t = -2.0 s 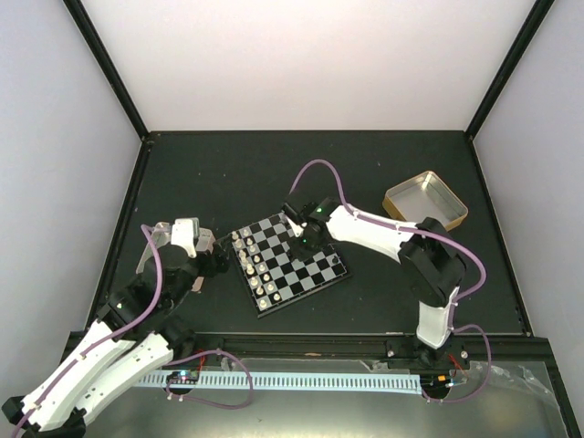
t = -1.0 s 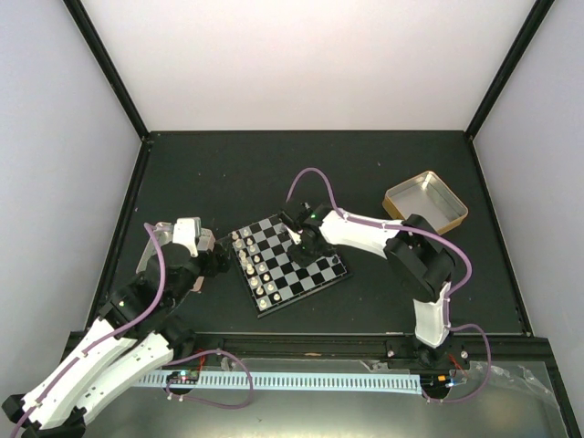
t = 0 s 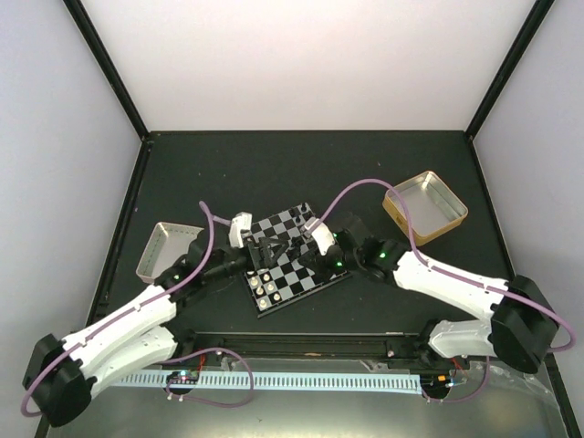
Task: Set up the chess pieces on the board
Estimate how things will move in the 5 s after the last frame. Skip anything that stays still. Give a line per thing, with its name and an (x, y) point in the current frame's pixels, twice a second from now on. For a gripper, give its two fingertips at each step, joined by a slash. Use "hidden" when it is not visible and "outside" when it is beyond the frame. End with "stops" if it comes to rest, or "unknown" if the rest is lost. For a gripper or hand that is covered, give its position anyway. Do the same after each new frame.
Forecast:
left gripper: (288, 242)/(285, 248) (302, 247)/(300, 253) (302, 247)/(299, 254) (303, 237)/(301, 244) (298, 220)/(296, 228) (295, 217)/(294, 224) (294, 215)/(293, 222) (292, 215)/(292, 224) (278, 219)/(281, 236) (245, 231)/(243, 249) (235, 236)/(234, 255)
right gripper: (298, 258)/(305, 266) (296, 254)/(298, 261) (297, 252)/(299, 260) (304, 246)/(321, 269) (299, 230)/(302, 239) (297, 227)/(299, 234) (295, 224)/(297, 231) (294, 223)/(296, 230) (297, 232)/(300, 241) (329, 249)/(335, 268) (327, 253)/(336, 270)

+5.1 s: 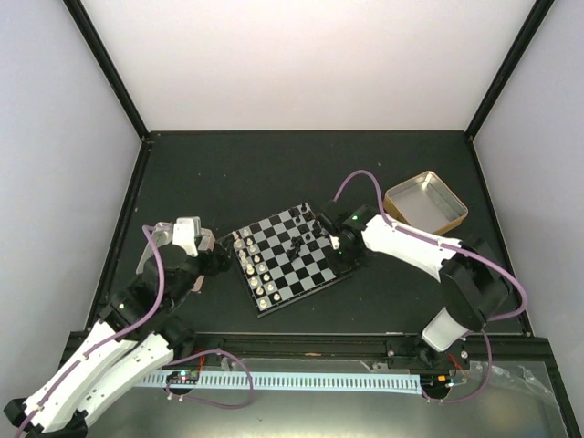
left gripper: (233, 237)/(231, 256) (232, 237)/(230, 257) (231, 237)/(229, 257) (231, 237)/(229, 257) (232, 238)/(230, 257) (234, 239)/(232, 257) (234, 239)/(232, 257) (234, 239)/(232, 257) (236, 240)/(234, 257) (251, 246)/(249, 257) (275, 258)/(271, 267)
right gripper: (327, 255)/(336, 271) (326, 253)/(335, 270) (325, 252)/(334, 268) (317, 245)/(325, 260) (301, 240)/(306, 253) (287, 243)/(293, 258) (284, 241)/(291, 257) (284, 241)/(291, 258) (285, 242)/(292, 259) (290, 246)/(294, 260) (280, 251)/(286, 258)

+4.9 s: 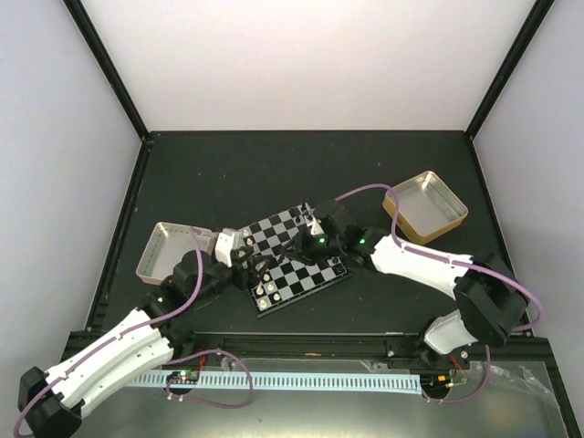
left gripper: (272, 257)/(268, 267) (282, 256)/(277, 265) (283, 253)/(278, 261) (290, 251)/(287, 261) (301, 254)/(297, 266) (309, 260)/(304, 274) (309, 261)/(304, 275) (309, 260)/(304, 274) (324, 243)/(318, 259) (342, 222)/(335, 239) (339, 223)/(332, 238)
right gripper: (281, 250)/(287, 257) (275, 252)/(283, 259) (273, 250)/(282, 260) (304, 238)/(313, 253) (338, 230)/(342, 248) (358, 231)/(356, 248) (362, 231)/(358, 248) (362, 231)/(358, 248) (371, 231)/(367, 248) (383, 232)/(379, 248) (383, 232)/(379, 248)

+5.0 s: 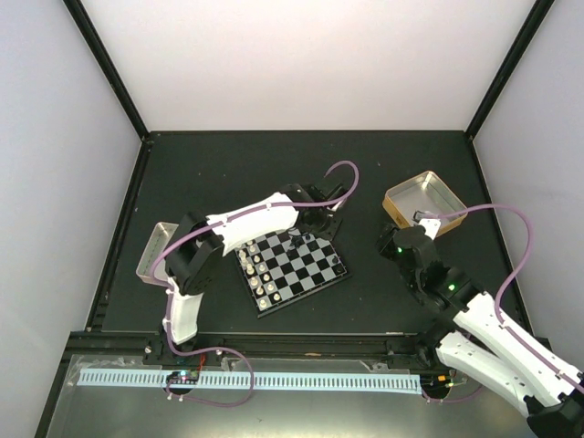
left gripper: (339, 223)/(332, 238) (338, 225)/(331, 241) (336, 226)/(328, 241) (336, 227)/(328, 242) (328, 225)/(322, 240) (288, 227)/(284, 244) (242, 233)/(241, 252) stops
right gripper: (383, 232)/(379, 248) (381, 234)/(377, 250) (380, 234)/(375, 250) (379, 234)/(375, 250) (370, 233)/(367, 251) (333, 234)/(334, 251) (289, 236)/(295, 252) (280, 238)/(287, 253) (281, 239)/(288, 255) (286, 242)/(294, 258) (296, 247)/(304, 263)

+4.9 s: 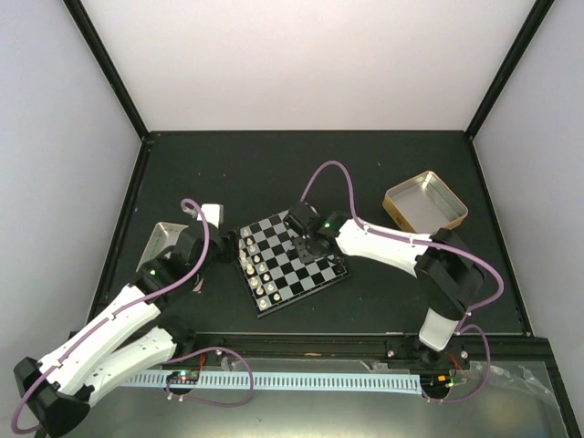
right gripper: (296, 246)/(304, 263) (301, 248)/(308, 263) (301, 246)/(307, 261) (294, 237)/(301, 252) (285, 232)/(292, 246) (284, 234)/(290, 249) (285, 236)/(291, 251) (287, 241)/(294, 256) (287, 246)/(295, 261) (289, 253)/(298, 268) (292, 259)/(303, 275)

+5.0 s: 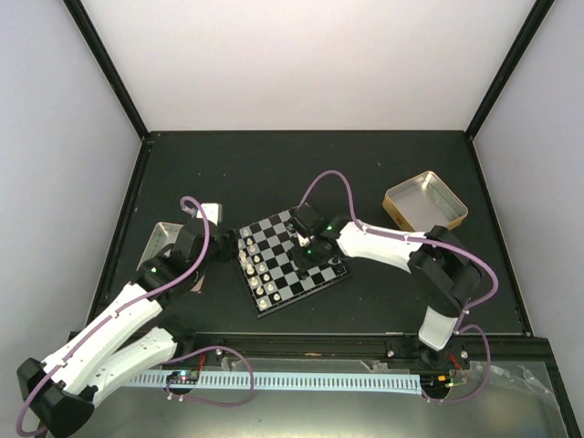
left gripper: (238, 234)/(237, 254) (238, 234)/(237, 254) (238, 234)/(237, 254) (241, 235)/(240, 255) (254, 240)/(251, 256) (279, 251)/(277, 261) (292, 255)/(290, 261) (286, 252)/(285, 260) (302, 252)/(298, 264) (332, 255)/(326, 266) (334, 256)/(327, 268)
right gripper: (293, 258)/(303, 275) (286, 267)/(297, 284) (285, 274)/(297, 291) (285, 278)/(297, 295) (286, 278)/(298, 294) (284, 266)/(291, 276) (284, 262)/(289, 271) (284, 265)/(292, 275) (342, 235)/(343, 254) (367, 242)/(365, 259) (367, 242)/(365, 259)

